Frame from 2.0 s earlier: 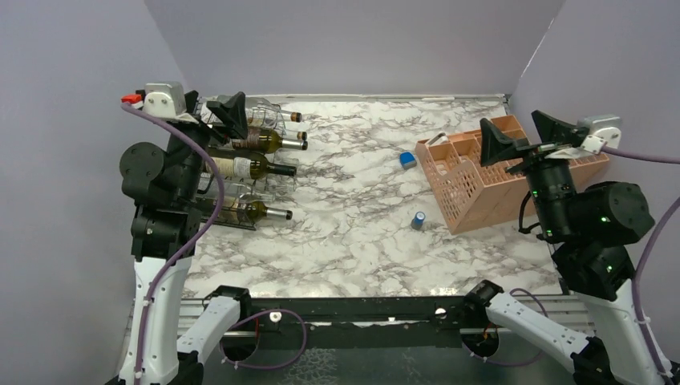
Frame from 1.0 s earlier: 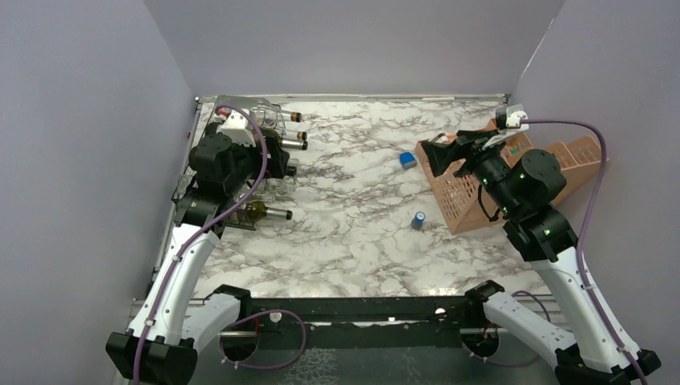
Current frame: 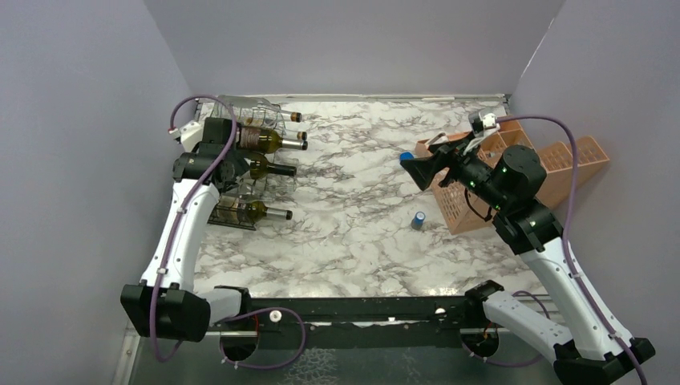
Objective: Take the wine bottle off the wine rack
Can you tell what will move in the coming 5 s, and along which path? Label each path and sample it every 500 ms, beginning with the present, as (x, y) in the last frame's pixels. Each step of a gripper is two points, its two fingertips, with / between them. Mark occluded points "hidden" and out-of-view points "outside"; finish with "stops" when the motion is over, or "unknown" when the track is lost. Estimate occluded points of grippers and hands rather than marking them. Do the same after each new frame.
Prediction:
clear glass bottle: (240, 188) (240, 188) (240, 188) (240, 188) (240, 189) (238, 190) (235, 191) (248, 167) (297, 153) (335, 175) (342, 196)
robot's left gripper: (207, 192)/(234, 171) (204, 194)/(221, 174) (206, 200)/(220, 178) (209, 201)/(223, 178) (212, 201)/(225, 178) (214, 201)/(224, 182) (211, 197)/(221, 178) (227, 167)/(238, 148) (299, 146)/(311, 136) (339, 175)/(352, 168) (344, 197)/(355, 187)
robot's right gripper: (404, 159)/(429, 146) (400, 165)/(424, 151) (399, 167)/(423, 153) (399, 167)/(423, 154) (398, 167)/(422, 153) (398, 167)/(421, 153) (396, 167)/(420, 154) (389, 169)/(411, 154) (382, 178)/(401, 150) (366, 224)/(373, 183) (352, 242)/(350, 207)

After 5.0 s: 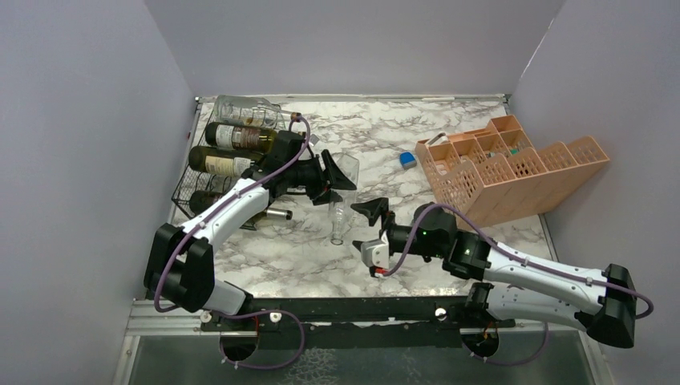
clear glass bottle: (342, 196) (350, 204) (356, 209) (357, 218) (367, 228) (371, 214) (369, 184) (374, 147) (380, 107) stops
robot's left gripper: (343, 197)/(355, 187) (351, 209)/(363, 197) (356, 213)/(368, 202) (352, 220)/(372, 201) (342, 194)/(366, 183) (306, 158)/(335, 156) (269, 158)/(300, 161) (266, 161)/(299, 165) (273, 168)/(306, 170) stops
robot's right gripper: (352, 242)/(350, 207) (345, 241)/(342, 211) (340, 241)/(338, 223) (342, 237)/(342, 226) (358, 225)/(362, 214) (364, 207)/(371, 197) (361, 165)/(370, 158) (366, 123)/(375, 119) (376, 84)/(385, 81) stops

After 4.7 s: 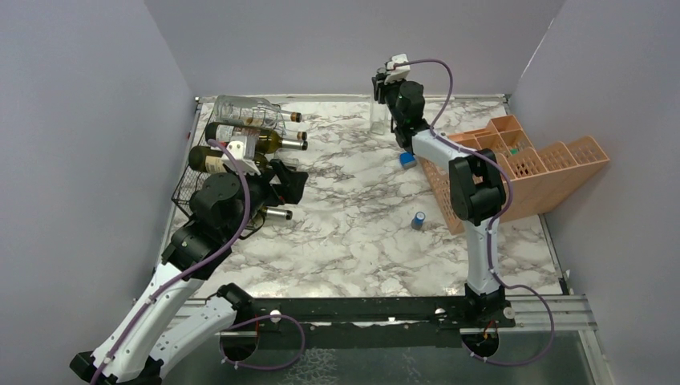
robot's left gripper: (275, 172)/(306, 173) (274, 173)/(305, 173) (272, 177)/(301, 175) (272, 189)/(304, 186) (240, 179)/(275, 170) (222, 168)/(246, 144) (228, 180)/(239, 151) (234, 180)/(241, 151) stops
robot's right gripper: (373, 79)/(382, 76) (367, 85)/(390, 78) (373, 103)/(401, 91) (375, 162)/(397, 150) (381, 163)/(403, 154) (383, 173)/(402, 161) (385, 178)/(403, 163) (384, 178)/(403, 163) (384, 178)/(402, 163) (383, 179)/(401, 164) (380, 183)/(396, 167)

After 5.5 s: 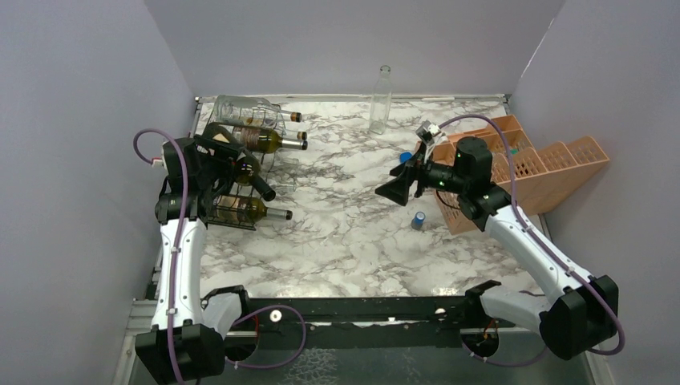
green wine bottle with black neck: (236, 158) (268, 146) (305, 167) (329, 186) (329, 195) (329, 198) (330, 200) (335, 207) (341, 213) (358, 174) (374, 135)
robot's left gripper: (236, 170)/(242, 145) (277, 156)/(287, 134) (321, 177)/(332, 160) (326, 193)/(338, 177) (327, 205)/(338, 188) (328, 207)/(339, 189) (328, 209)/(339, 191) (326, 216)/(340, 195) (316, 193)/(336, 179) (290, 169)/(316, 164) (283, 182)/(310, 181)
robot's right gripper: (377, 189)/(390, 172) (372, 192)/(384, 174) (371, 190)/(386, 162) (359, 219)/(363, 179) (320, 253)/(311, 217) (305, 241)/(299, 216) (302, 236)/(299, 220) (308, 230)/(307, 219) (325, 213)/(329, 202) (354, 149)/(363, 142) (368, 104)/(377, 101)

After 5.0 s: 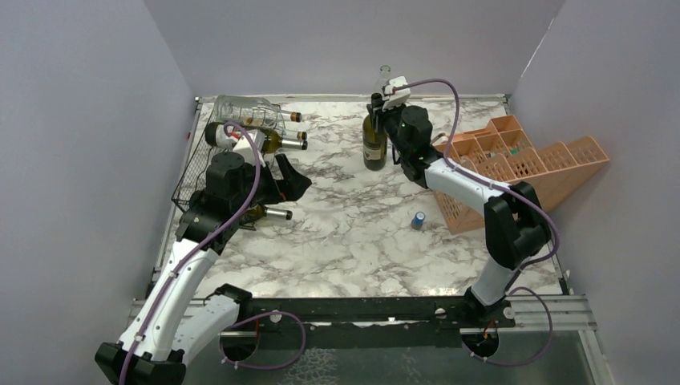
green wine bottle with black neck: (374, 136) (378, 126) (382, 126) (386, 124) stops
robot's left gripper: (283, 182)/(310, 180) (283, 186)/(310, 185) (284, 187)/(311, 185) (284, 187)/(310, 184) (287, 189)/(313, 186) (269, 176)/(300, 172) (257, 168)/(283, 151) (259, 164)/(274, 139) (262, 158)/(272, 131) (260, 155)/(268, 127) (257, 153)/(265, 125)
robot's right gripper: (368, 105)/(377, 102) (375, 94)/(383, 92) (381, 93)/(390, 91) (375, 99)/(404, 92) (384, 104)/(415, 98) (399, 130)/(431, 123) (399, 136)/(428, 138) (389, 153)/(416, 141) (390, 161)/(416, 145) stops

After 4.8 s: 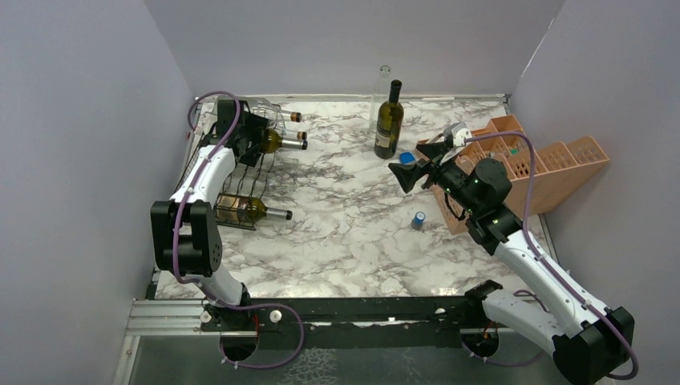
brown-labelled wine bottle with silver neck: (252, 138) (252, 138) (252, 139) (248, 144) (244, 149) (254, 153) (288, 163) (313, 182) (321, 192) (324, 197) (325, 202)
robot's left gripper: (258, 152)/(266, 125) (256, 153)/(264, 125) (257, 152)/(265, 126) (256, 154)/(262, 130) (254, 165)/(261, 141) (254, 166)/(262, 144) (286, 174)/(295, 155) (315, 196)/(325, 178) (321, 207)/(332, 189) (323, 211)/(334, 193) (324, 217)/(334, 199)
robot's right gripper: (391, 162)/(417, 145) (392, 162)/(418, 144) (392, 164)/(418, 145) (390, 166)/(414, 147) (390, 165)/(415, 148) (384, 169)/(407, 150) (368, 181)/(382, 159) (332, 208)/(342, 175) (320, 228)/(321, 190) (307, 243)/(302, 216) (301, 240)/(298, 223)

